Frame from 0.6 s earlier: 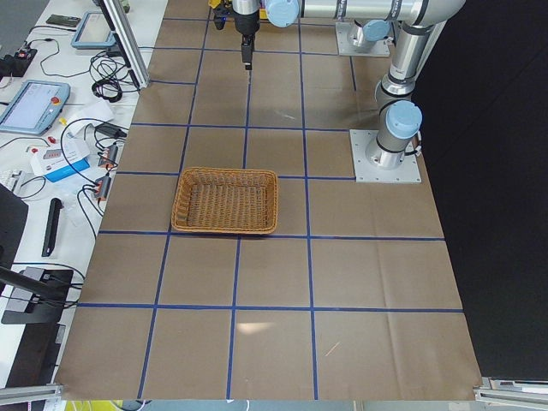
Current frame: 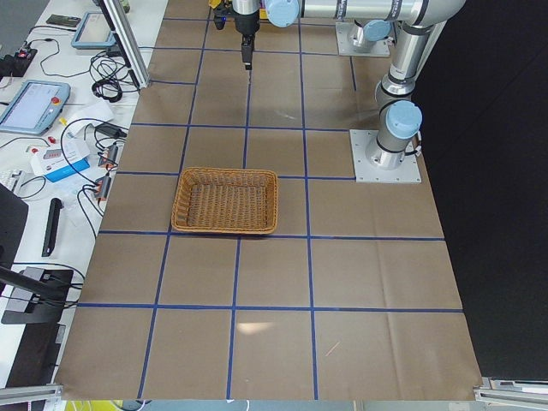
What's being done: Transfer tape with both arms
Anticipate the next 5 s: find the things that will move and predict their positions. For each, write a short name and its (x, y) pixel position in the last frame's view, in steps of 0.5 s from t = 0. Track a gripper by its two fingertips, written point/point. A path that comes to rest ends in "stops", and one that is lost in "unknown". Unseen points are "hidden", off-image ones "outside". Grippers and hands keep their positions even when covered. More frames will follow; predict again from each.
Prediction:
yellow tape roll: hidden hidden hidden hidden hidden hidden hidden hidden hidden (245, 25) (263, 56)
right gripper: outside outside outside outside outside outside outside outside outside (242, 31)/(244, 26) (259, 60)/(261, 55)

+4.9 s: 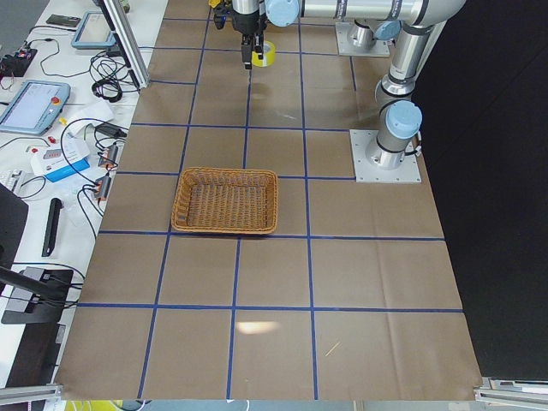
yellow tape roll: (263, 54) (265, 64) (266, 73) (268, 82) (268, 83) (268, 85) (254, 93) (240, 102) (228, 119) (223, 172) (219, 194)
left gripper: (248, 69)/(248, 65) (250, 76)/(251, 71) (252, 84)/(253, 78) (255, 90)/(255, 83) (257, 94)/(258, 87) (258, 98)/(260, 91) (246, 107)/(248, 101) (234, 115)/(236, 110) (222, 132)/(224, 127) (210, 186)/(215, 181) (211, 176)/(217, 167)

